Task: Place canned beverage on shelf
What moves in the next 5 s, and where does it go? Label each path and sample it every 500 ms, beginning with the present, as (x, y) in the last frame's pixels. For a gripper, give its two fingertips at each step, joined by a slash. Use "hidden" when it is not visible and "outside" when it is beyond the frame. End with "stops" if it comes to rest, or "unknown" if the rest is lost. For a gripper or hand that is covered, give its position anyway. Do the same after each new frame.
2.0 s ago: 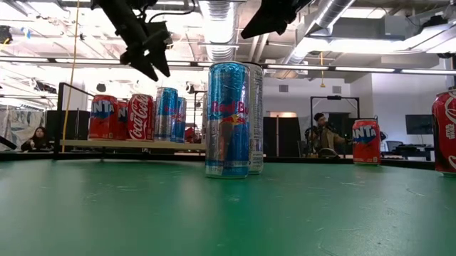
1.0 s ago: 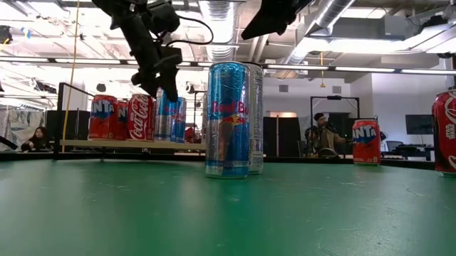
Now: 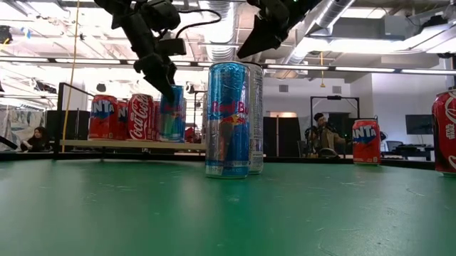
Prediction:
robot's left gripper: (178, 98)/(174, 100) (176, 104)/(173, 104) (176, 101)/(172, 103) (186, 73)/(184, 71) (177, 83)/(175, 82) (173, 95)/(173, 95) (168, 99)/(168, 99) (168, 99)/(168, 99) (169, 99)/(169, 99) (170, 100)/(170, 100) (173, 90)/(173, 90)

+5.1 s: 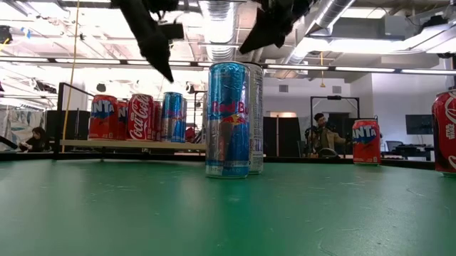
robot's left gripper: (174, 79)/(174, 79) (155, 6)/(155, 6) (131, 17)/(131, 17) (122, 65)/(122, 65) (122, 104)/(122, 104) (118, 115)/(118, 115) (105, 136)/(105, 136) stops
robot's right gripper: (240, 49)/(240, 50) (245, 15)/(245, 16) (239, 4)/(242, 25) (229, 35)/(238, 52) (226, 41)/(239, 54) (225, 30)/(238, 43) outside/(231, 20) (228, 16)/(245, 31) (236, 41)/(255, 54) (243, 32)/(264, 44) (226, 48)/(251, 60)

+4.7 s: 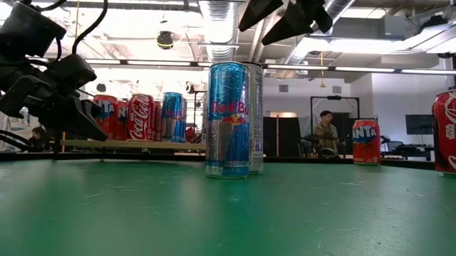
tall silver-white can: (247, 118) (247, 118) (247, 118) (247, 118) (243, 102) (215, 81) (212, 84) (210, 105) (208, 110) stops
robot's right gripper: (241, 31)/(263, 45) (219, 54)/(245, 65) (219, 69)/(245, 77) (220, 77)/(246, 85) (222, 65)/(243, 73) (192, 30)/(207, 42) (203, 52)/(212, 59) (197, 76)/(205, 81) (195, 82)/(204, 87) (198, 52)/(207, 62) (201, 61)/(205, 63)

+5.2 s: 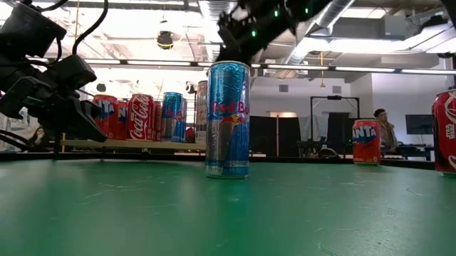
blue Red Bull can: (228, 120) (228, 120) (228, 120) (228, 120) (228, 120) (228, 120) (228, 120) (228, 120) (226, 120) (216, 117) (237, 127)
robot's right gripper: (206, 73)/(207, 73) (205, 80)/(206, 80) (205, 90)/(205, 90) (207, 89)/(207, 89) (205, 88)/(205, 88) (214, 30)/(214, 31) outside (209, 22)/(220, 36) (210, 31)/(231, 56) (211, 69)/(234, 84) (206, 89)/(230, 99)

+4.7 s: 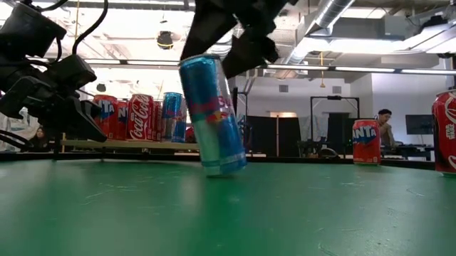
blue Red Bull can: (212, 116) (253, 134) (293, 152) (310, 156) (320, 156) (313, 131) (304, 90) (296, 73) (281, 114) (288, 117) (280, 129)
robot's right gripper: (197, 76)/(224, 90) (207, 81)/(231, 92) (260, 101)/(293, 105) (287, 108)/(328, 110) (295, 164)/(343, 167) (317, 168)/(352, 165) (299, 60)/(309, 68) (306, 47)/(324, 63) (290, 91)/(310, 101) stops

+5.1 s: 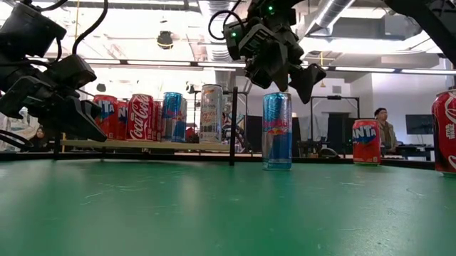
robot's right gripper: (289, 92)/(311, 103) (293, 71)/(306, 78) (270, 73)/(285, 75) (269, 67)/(286, 78) (263, 86)/(281, 96) (261, 86)/(279, 96) (247, 80)/(264, 91) outside outside outside outside

